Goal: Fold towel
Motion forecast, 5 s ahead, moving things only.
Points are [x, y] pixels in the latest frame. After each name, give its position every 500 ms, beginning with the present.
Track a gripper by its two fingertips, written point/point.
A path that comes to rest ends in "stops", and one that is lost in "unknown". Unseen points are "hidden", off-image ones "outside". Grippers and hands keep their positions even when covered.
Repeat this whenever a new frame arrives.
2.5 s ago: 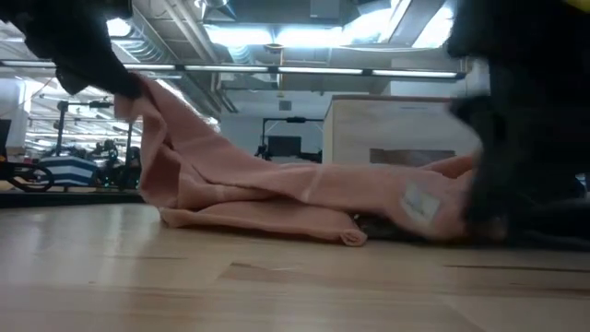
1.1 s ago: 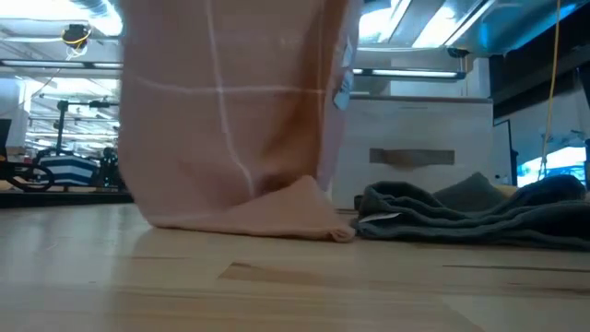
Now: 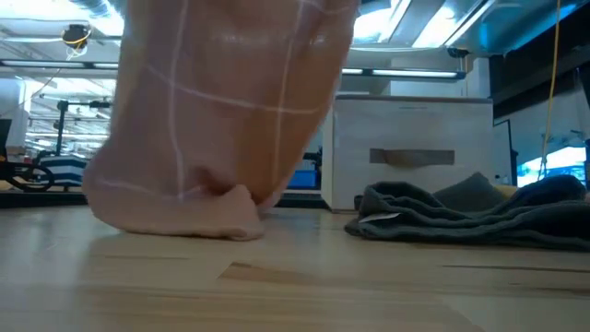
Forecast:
pink checked towel: [219, 106] [219, 97] [161, 97] [203, 99] [196, 101] [202, 90] [240, 89] [243, 99] [221, 111] [263, 120] [290, 177]

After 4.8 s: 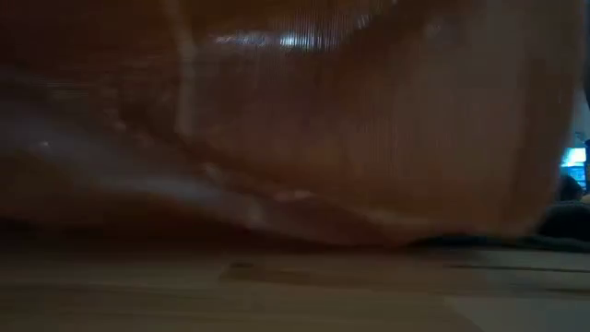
pink checked towel: [286, 125] [294, 237] [295, 223] [295, 223] [295, 223] [295, 232] [295, 239] stops
beige fabric storage box: hidden [408, 153] [408, 153] [408, 153] [408, 153] [408, 153] [408, 153] [413, 153] [419, 153] stops
left gripper: outside outside outside [111, 124]/[120, 119] [115, 202]/[137, 196] [101, 220]/[123, 213] [97, 226]/[110, 221] [98, 226]/[110, 221] [99, 226]/[110, 221] [130, 183]/[139, 180] [186, 143]/[194, 140]
right gripper: outside outside outside [312, 161]/[330, 161] [292, 174]/[310, 174] [283, 188]/[301, 188] [277, 195]/[288, 195] [293, 198]/[303, 198] [311, 200]/[320, 200] [306, 176]/[315, 176] [302, 147]/[310, 147]

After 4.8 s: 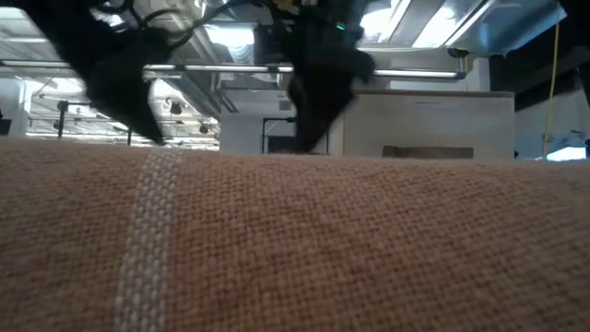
pink checked towel: [295, 242] [295, 229] stops
left gripper: [159, 145]/[165, 142] [242, 139]/[251, 136] [217, 177]/[232, 173] [226, 185]/[243, 181] [207, 187]/[225, 184] [208, 181]/[226, 178] [223, 185]/[239, 183] [235, 190]/[249, 187] [237, 192]/[249, 189] [239, 195]/[249, 192] [241, 195]/[249, 193]
right gripper: [298, 154]/[306, 153] [310, 133]/[319, 134] [263, 157]/[273, 160] [248, 152]/[257, 155] [251, 159]/[258, 162] stops

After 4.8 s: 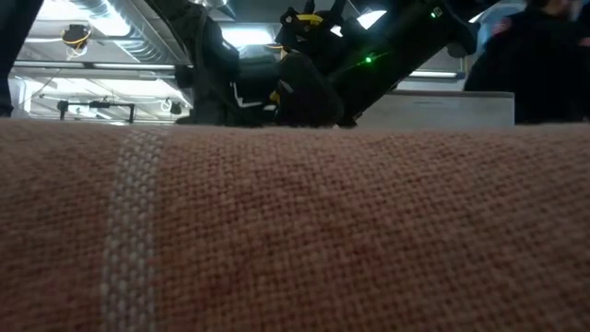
pink checked towel: [295, 229] [295, 229] [295, 229] [288, 233] [272, 244] [267, 243] [267, 246] stops
dark green towel: hidden hidden hidden hidden [475, 212] [441, 209] stops
left gripper: [240, 196]/[249, 194] [243, 194]/[250, 191] [245, 191]/[252, 189] [246, 180]/[252, 178] [242, 156]/[250, 154] [244, 162]/[252, 160] [249, 178]/[258, 175] [254, 193]/[263, 191] [259, 193]/[268, 190] [255, 196]/[265, 193] [252, 197]/[261, 193]
right gripper: [252, 157]/[258, 160] [251, 156]/[257, 158] [250, 155]/[257, 157] [250, 154]/[256, 157] [250, 154]/[256, 157] [251, 164]/[257, 167] [253, 187]/[259, 192] [256, 211]/[261, 216] stops

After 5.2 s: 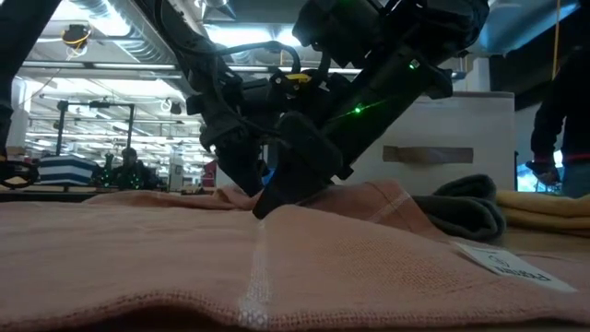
pink checked towel: [267, 249] [267, 247] [267, 247] [267, 249] [269, 251] [272, 256] [276, 261] stops
dark green towel: [441, 209] [441, 209] [441, 209] [441, 209] [441, 210] [443, 210] [471, 215] stops
left gripper: [251, 196]/[259, 193] [272, 149]/[278, 145] [279, 151]/[285, 147] [254, 134]/[264, 130] [186, 92]/[189, 90] [98, 52]/[90, 54] outside [74, 122]/[88, 113] outside outside outside
right gripper: [253, 213]/[260, 219] [251, 210]/[258, 217] [250, 209]/[257, 216] [248, 209]/[255, 216] [256, 219]/[265, 226] [272, 238]/[288, 249] [251, 169]/[264, 179] [157, 53]/[184, 90] outside outside outside

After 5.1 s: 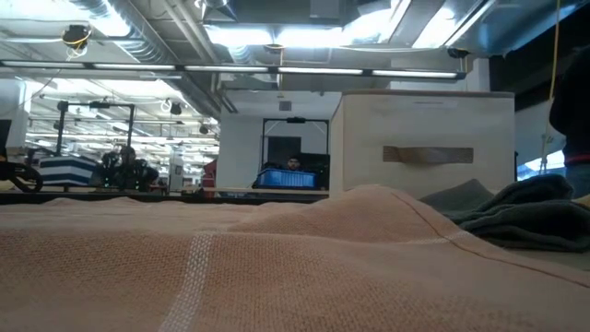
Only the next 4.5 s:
pink checked towel: [277, 262] [274, 262] [273, 262] [276, 262] [280, 262] [281, 262] [274, 189] [256, 121] [245, 141] [212, 138]

